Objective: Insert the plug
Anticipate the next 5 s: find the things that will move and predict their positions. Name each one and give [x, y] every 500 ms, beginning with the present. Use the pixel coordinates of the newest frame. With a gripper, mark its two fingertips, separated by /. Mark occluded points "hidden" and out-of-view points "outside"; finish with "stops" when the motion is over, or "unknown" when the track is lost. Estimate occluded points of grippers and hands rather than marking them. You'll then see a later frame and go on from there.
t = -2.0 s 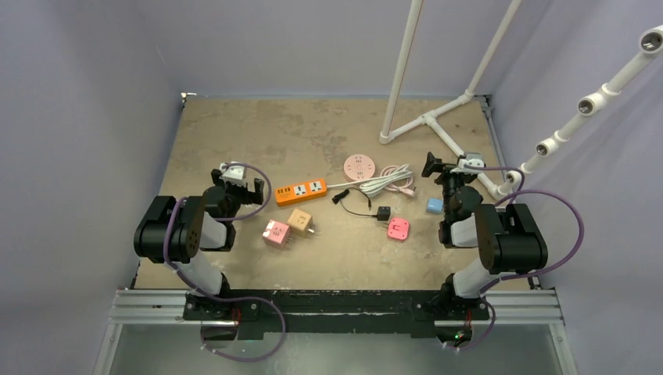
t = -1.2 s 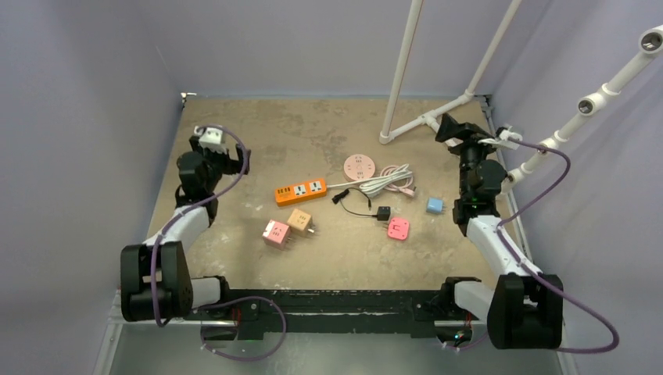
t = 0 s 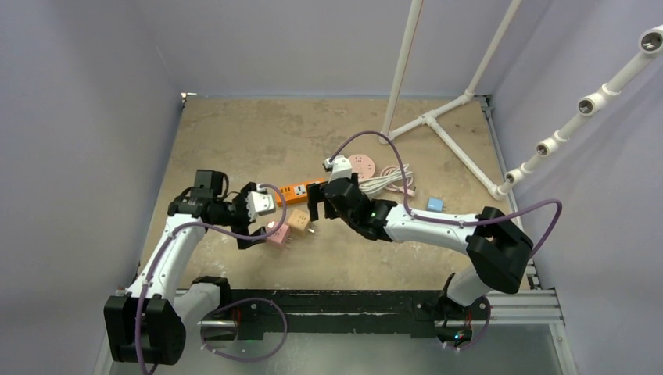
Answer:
pink cube adapter: [276, 233] [276, 233] hidden [278, 224] [283, 222] [292, 219] [296, 214] [296, 206] [293, 198] [294, 184] [293, 174]
robot's left gripper: [260, 211]/[267, 240] [271, 215]/[270, 245] [281, 224]/[274, 249] [279, 227]/[273, 244] [285, 213]/[281, 223] [293, 217]/[291, 223] [294, 215]/[294, 220] [295, 211]/[295, 216] [294, 210]/[294, 216] [280, 195]/[280, 213] [270, 164]/[282, 202]
robot's right gripper: [308, 204]/[336, 197] [303, 213]/[330, 203] [304, 210]/[330, 199] [312, 204]/[337, 193] [299, 202]/[312, 181] [303, 222]/[309, 201] [306, 225]/[308, 211] [302, 222]/[300, 213] [301, 217]/[300, 214] [303, 191]/[308, 183] [296, 175]/[304, 165]

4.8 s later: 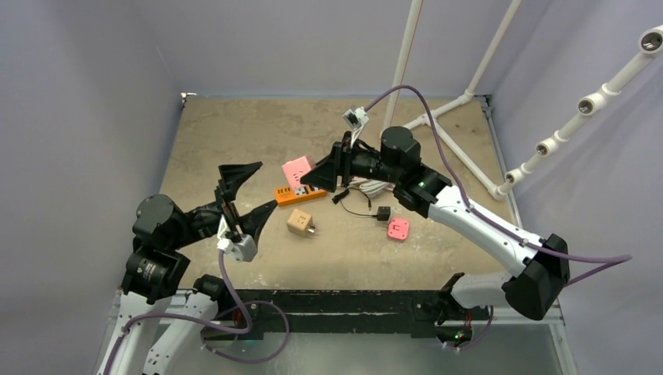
pink cube adapter: [298, 172] [285, 178] [279, 182] [280, 197] [280, 214] [280, 220] [302, 199] [315, 188] [323, 182] [331, 176] [326, 180]
robot's left gripper: [264, 165]/[278, 201] [275, 160]/[286, 197] [279, 170]/[285, 195] [279, 186]/[280, 206] [281, 207]/[275, 220] [284, 208]/[277, 221] [278, 178]/[277, 211] [269, 171]/[283, 196] [267, 166]/[282, 184] [279, 178]/[290, 199] [280, 184]/[287, 202]
robot's right gripper: [302, 178]/[311, 169] [289, 182]/[298, 172] [281, 189]/[290, 178] [278, 202]/[290, 187] [279, 217]/[287, 194] [275, 220]/[282, 204] [296, 199]/[310, 188] [310, 181]/[328, 177] [323, 168]/[341, 168] [319, 163]/[337, 164] [310, 174]/[327, 174]

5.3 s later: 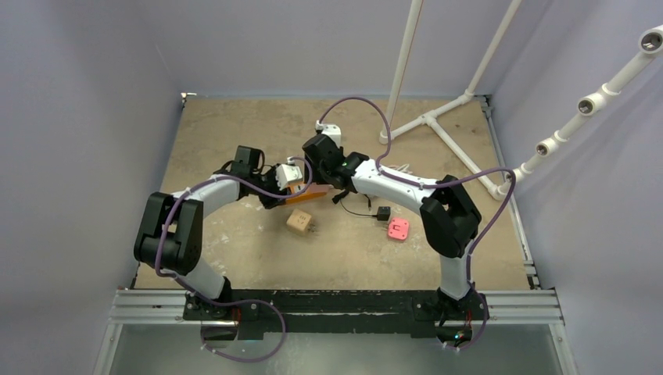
orange power strip: [305, 193] [305, 193] [303, 194] [302, 196] [300, 197] [299, 197] [298, 198] [295, 202] [293, 205] stops
robot's right gripper: [309, 174]/[326, 174] [306, 173]/[324, 173] [304, 176]/[322, 175] [304, 179]/[322, 178] [303, 179]/[321, 179] [303, 180]/[321, 180] [303, 181]/[320, 180] [302, 184]/[319, 182] [303, 189]/[321, 188] [303, 194]/[320, 194] [298, 203]/[316, 201]

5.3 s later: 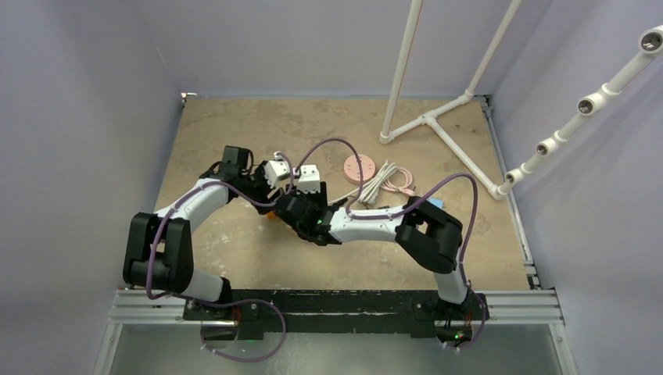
pink cube adapter: hidden hidden [289, 197] [280, 196] [275, 197] [275, 199] [275, 200] [275, 200] [265, 201] [257, 202] [257, 202]
orange power strip: [288, 208] [282, 208] [276, 207] [267, 207] [261, 207] [261, 208] [261, 208] [260, 208] [251, 213] [243, 216] [243, 217]
bundled white cord: [376, 183] [369, 188] [362, 192] [354, 192] [349, 191] [349, 190] [348, 186] [345, 177] [332, 172] [322, 172] [320, 172]
round pink socket: [358, 167] hidden hidden hidden [339, 171] hidden hidden [348, 185] [349, 185] [349, 185] [342, 192]
coiled pink cord: [398, 180] hidden hidden hidden [375, 193] [376, 193] [378, 194] [382, 197] stops
robot's left gripper: [272, 192]/[280, 207] [264, 197]/[270, 211] [259, 194]/[262, 204] [241, 185]/[251, 211] [278, 161]/[287, 190] [333, 181]/[338, 206] [341, 188]/[345, 202] [338, 196]/[339, 196] [312, 169]/[312, 170] [313, 177]/[316, 183] [304, 164]/[316, 189]
robot's right gripper: [296, 202]/[314, 200] [287, 217]/[310, 213] [324, 186]/[352, 186] [363, 170]/[389, 176] [365, 175]/[386, 180] [375, 183]/[389, 187] [381, 194]/[391, 197] [389, 196]/[390, 197] [401, 201]/[411, 206] [386, 167]/[396, 172] [367, 176]/[377, 179]

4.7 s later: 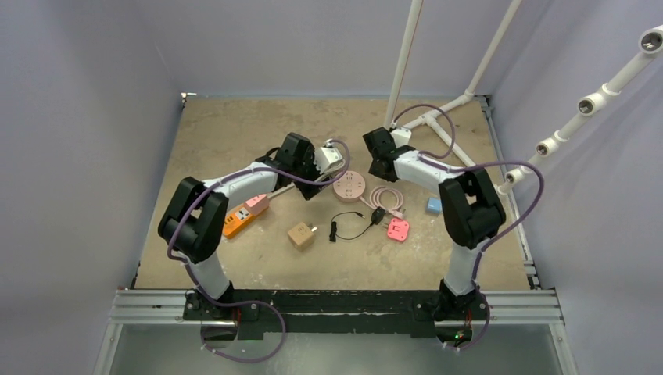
tan cube adapter: [301, 235] [301, 235] [301, 235] [301, 235] [301, 235] [313, 209] [322, 180] [320, 166] [322, 168] [322, 168] [317, 175]
round pink socket: [349, 185] [339, 195] [345, 213] stops
coiled pink cord: [386, 199] [381, 202] [387, 218] stops
black adapter with cable: [369, 219] [369, 219] [371, 241] stops
flat pink square plug: [398, 229] [398, 229] [400, 248] stops
robot's left gripper: [307, 170]/[319, 190] [303, 168]/[312, 194] [297, 203]/[294, 232] [308, 216]/[295, 243] [302, 232]/[295, 246] [309, 197]/[313, 216] [311, 173]/[321, 187] [311, 163]/[322, 176] [308, 156]/[328, 178] [298, 165]/[306, 202] [306, 157]/[308, 193]
robot's right gripper: [379, 171]/[388, 174] [357, 182]/[366, 184] [361, 200]/[376, 203] [353, 175]/[376, 179] [362, 175]/[384, 181] [344, 152]/[368, 159] [319, 153]/[342, 158] [317, 161]/[333, 165] [315, 165]/[329, 169] [322, 159]/[336, 159] [315, 170]/[328, 167]

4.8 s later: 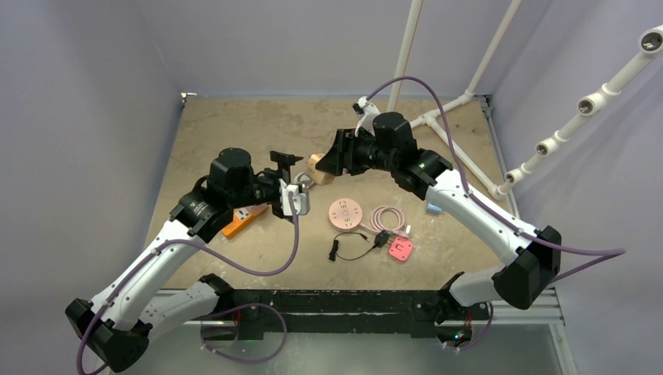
tan cube adapter: [321, 169] [312, 183] [311, 181] [310, 178] [310, 173] [314, 175] [343, 197] [352, 209] [351, 214] stops
robot's left gripper: [304, 161]/[307, 197] [310, 162]/[308, 197] [311, 172]/[306, 202] [308, 170]/[309, 190] [307, 166]/[311, 186] [301, 162]/[311, 196] [281, 177]/[298, 206] [262, 179]/[284, 204] [261, 186]/[281, 210] stops
robot's right gripper: [318, 164]/[332, 162] [308, 179]/[321, 175] [305, 182]/[317, 177] [302, 180]/[318, 174] [303, 176]/[318, 174] [309, 179]/[324, 178] [340, 197]/[358, 196] [343, 210]/[361, 207] [343, 214]/[361, 211] [341, 221]/[359, 217] [342, 220]/[360, 216]

